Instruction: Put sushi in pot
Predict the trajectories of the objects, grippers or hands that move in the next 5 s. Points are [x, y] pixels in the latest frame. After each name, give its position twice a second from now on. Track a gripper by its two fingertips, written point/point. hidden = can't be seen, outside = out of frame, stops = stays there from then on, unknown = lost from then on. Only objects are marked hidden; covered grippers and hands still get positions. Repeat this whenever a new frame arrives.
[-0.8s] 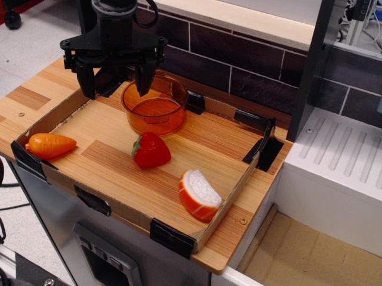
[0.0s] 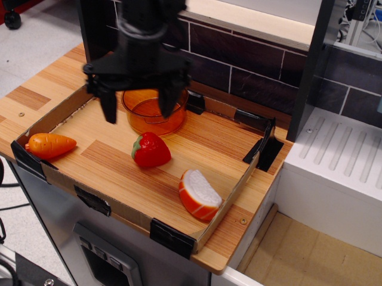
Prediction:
orange and white salmon sushi: [200, 195] [200, 195] [200, 195] [200, 191] [200, 183] [201, 163] [187, 114] [159, 92] [144, 90] [144, 98] [152, 110]
black robot gripper: [111, 122]/[167, 117] [137, 151]/[184, 136] [162, 179]/[202, 156] [175, 191]/[209, 165] [178, 191]/[209, 167] [181, 178]/[210, 154] [168, 130]/[193, 105] [142, 106]/[165, 83] [129, 103]/[150, 81] [130, 104]/[153, 82] [139, 104]/[165, 84]

